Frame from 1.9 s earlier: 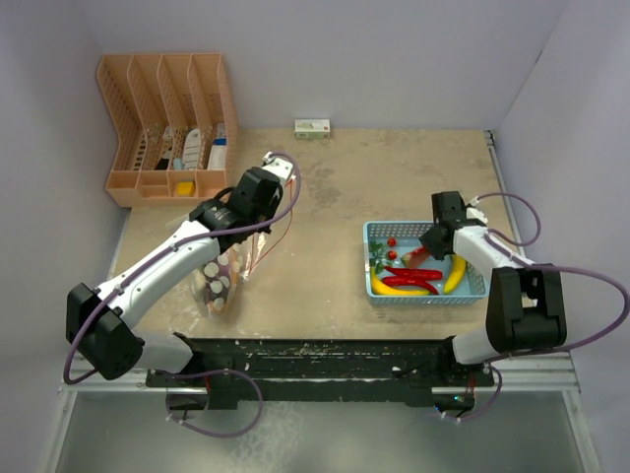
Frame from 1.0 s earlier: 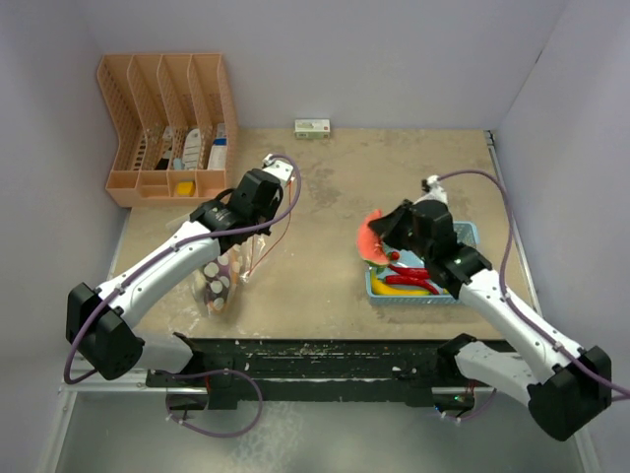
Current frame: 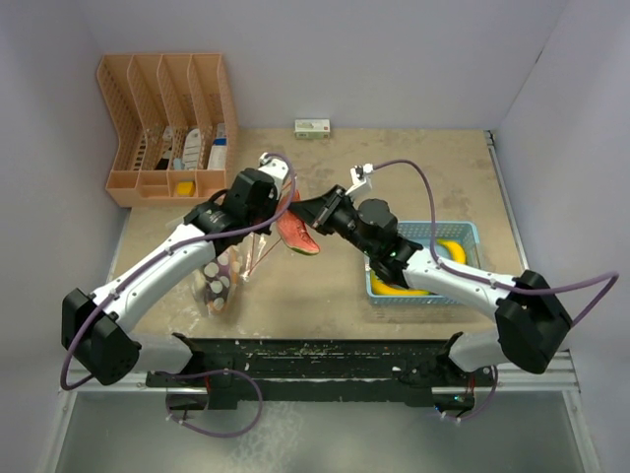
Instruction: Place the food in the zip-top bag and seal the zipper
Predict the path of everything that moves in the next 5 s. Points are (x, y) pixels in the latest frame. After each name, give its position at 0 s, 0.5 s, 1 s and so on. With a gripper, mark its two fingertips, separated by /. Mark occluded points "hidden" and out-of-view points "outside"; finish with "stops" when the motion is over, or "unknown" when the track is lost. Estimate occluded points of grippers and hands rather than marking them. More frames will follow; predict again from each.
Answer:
watermelon slice: (295, 226) (288, 228) (281, 231) (276, 240) stops
cherry tomato sprig with green leaves: hidden hidden (383, 252) (383, 252) (383, 252) (384, 252) (392, 251) (391, 237) (341, 220) (320, 226) (299, 233)
robot's right gripper: (290, 206)/(290, 207) (290, 209)/(291, 210) (283, 202)/(290, 206) (294, 199)/(315, 207) (388, 228)/(410, 239) (382, 249)/(403, 257) (396, 250)/(396, 250) (400, 224)/(400, 224) (323, 188)/(323, 188) (282, 200)/(282, 200) (279, 216)/(279, 216)

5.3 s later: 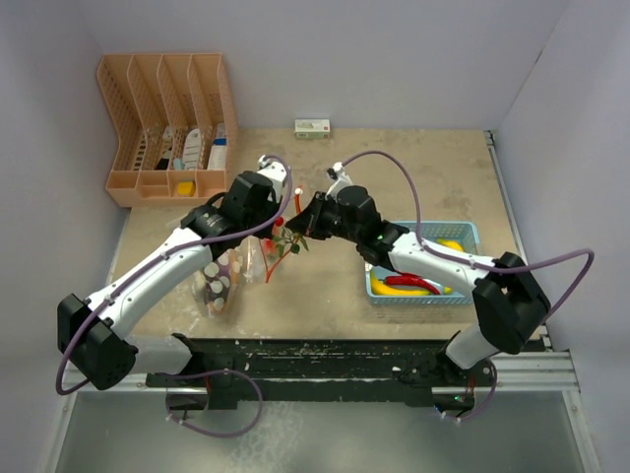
watermelon slice: (271, 239) (272, 237) (274, 236) (278, 232) stops
cherry tomato sprig with green leaves: (287, 236) (280, 246) (272, 256) stops
red chili pepper: (411, 282) (411, 282) (411, 282) (411, 282) (411, 282) (412, 281) (412, 280) (415, 280) (422, 271) (410, 235) (335, 212)
red chili pepper: hidden hidden (420, 272) (421, 272) (421, 272) (421, 271) (420, 271) (421, 271) (406, 262) (395, 263) (396, 266)
robot's right gripper: (288, 224)/(288, 224) (272, 201)/(277, 203) (287, 209)/(307, 212) (383, 246)/(415, 262) (405, 269)/(432, 291) (409, 268)/(429, 283) (418, 257)/(420, 258) (396, 269)/(422, 292) (401, 277)/(404, 280) (417, 255)/(421, 259) (321, 220)/(325, 219)

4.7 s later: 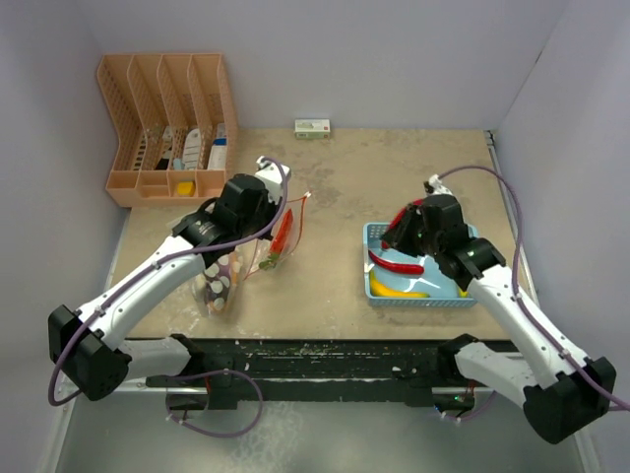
red chili pepper: (402, 216) (300, 214) (287, 230) (282, 242) (286, 217) (278, 244) (275, 246) stops
robot's right gripper: (384, 236)/(389, 238) (280, 252)/(283, 250) (276, 259)/(279, 257) (272, 266)/(276, 265) (276, 238)/(280, 239) (273, 234)/(297, 239) (305, 230)/(330, 235) (393, 247)/(422, 266) (398, 255)/(423, 277) (398, 257)/(421, 275) (419, 250)/(422, 253)

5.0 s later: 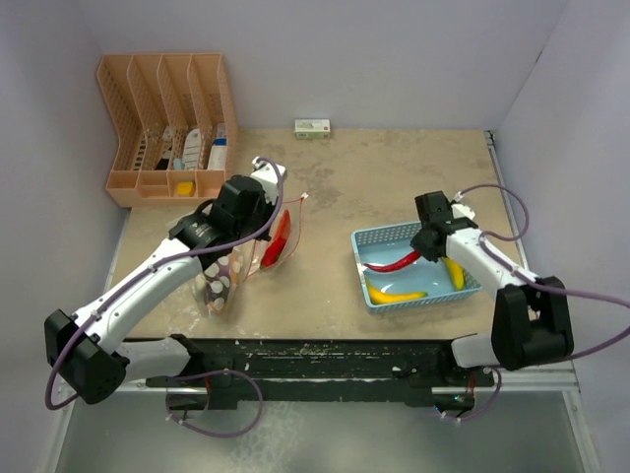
red chili pepper: (395, 264) (401, 245) (345, 221) (305, 229) (288, 232) (284, 238) (287, 237) stops
robot's right gripper: (420, 249)/(423, 252) (428, 224)/(432, 227) (368, 187)/(373, 189) (324, 191)/(330, 191) (306, 188)/(311, 188) (288, 208)/(305, 206) (309, 210)/(342, 212) (388, 259)/(416, 271) (423, 254)/(445, 271) (425, 237)/(442, 257) (424, 244)/(435, 262)

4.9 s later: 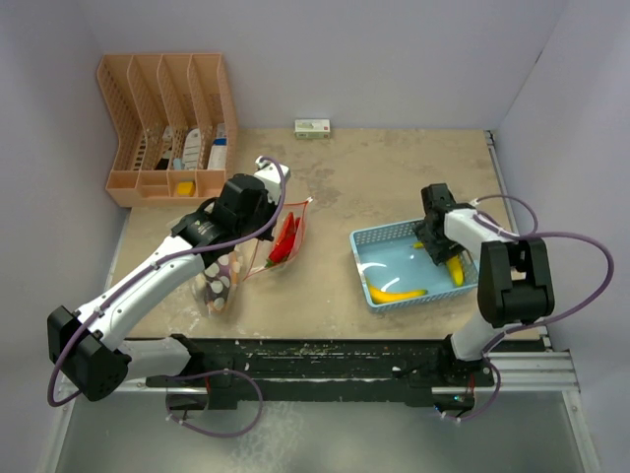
yellow banana: (447, 256) (456, 259) (392, 208) (297, 220) (289, 236) (286, 241) (286, 215) (286, 250) stops
yellow banana: (393, 294) (409, 297) (409, 297) (409, 297) (409, 297) (409, 297) (409, 297) (409, 297) (409, 297) (415, 297) (409, 281)
light blue plastic basket: (414, 263) (428, 264) (428, 264) (428, 264) (428, 264) (428, 264) (428, 264) (428, 264) (428, 264) (430, 269) (430, 270)
robot's right gripper: (422, 240)/(436, 260) (428, 248)/(429, 250) (378, 219)/(380, 220) (299, 247)/(299, 245) (296, 263)/(295, 262) (287, 262)/(287, 261) (286, 221)/(290, 221) (315, 224)/(339, 227) (396, 272)/(426, 292) (395, 289)/(426, 306) (410, 274)/(415, 276)

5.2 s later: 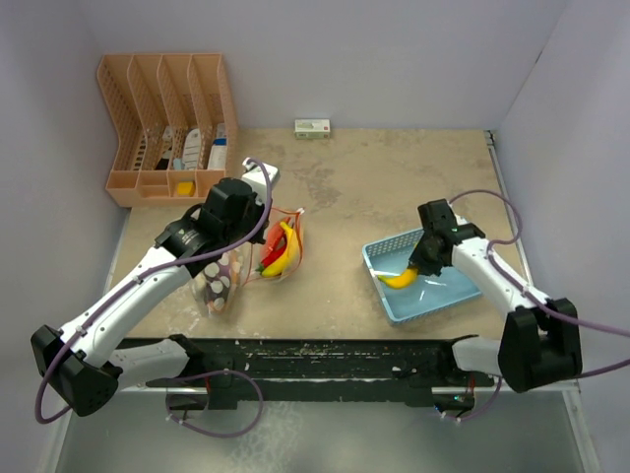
clear zip-top bag with red zipper: (276, 246) (276, 247) (276, 247) (276, 247) (276, 248) (278, 248) (282, 247) (288, 245) (302, 264) (307, 273) (310, 279)
cherry tomato sprig with green leaves: (265, 265) (265, 266) (266, 267) (267, 267) hidden (268, 268) (275, 267) (284, 269) (311, 285) hidden hidden
red chili pepper: (274, 254) (274, 255) (275, 255) (276, 254) hidden (273, 256) (277, 256) (283, 256) hidden hidden (301, 275)
red chili pepper: (281, 245) (281, 246) (282, 246) (282, 246) hidden (281, 246) (282, 245) (285, 242) hidden hidden (304, 277)
yellow banana: (285, 253) (285, 254) (286, 254) (284, 253) (280, 252) (283, 248) (285, 247) (288, 248) (303, 268) (306, 280) (307, 289)
yellow banana: (407, 274) (384, 233) (319, 235) (292, 240) (277, 247) (279, 254) (285, 248) (294, 240) (309, 259) (311, 267) (312, 272)
robot's left gripper: (268, 222)/(268, 222) (268, 222)/(268, 222) (272, 223)/(272, 223) (273, 221)/(273, 221) (272, 223)/(272, 223) (274, 223)/(274, 223) (275, 222)/(275, 222) (280, 227)/(280, 227) (278, 252)/(292, 266) (253, 229)/(275, 266) (267, 210)/(279, 241)
robot's right gripper: (414, 269)/(416, 269) (403, 215)/(405, 215) (315, 229)/(318, 228) (303, 226)/(307, 226) (281, 246)/(289, 245) (282, 245)/(309, 242) (301, 254)/(318, 256) (306, 223)/(306, 223) (310, 248)/(310, 248) (318, 256)/(318, 256) (314, 268)/(314, 268)

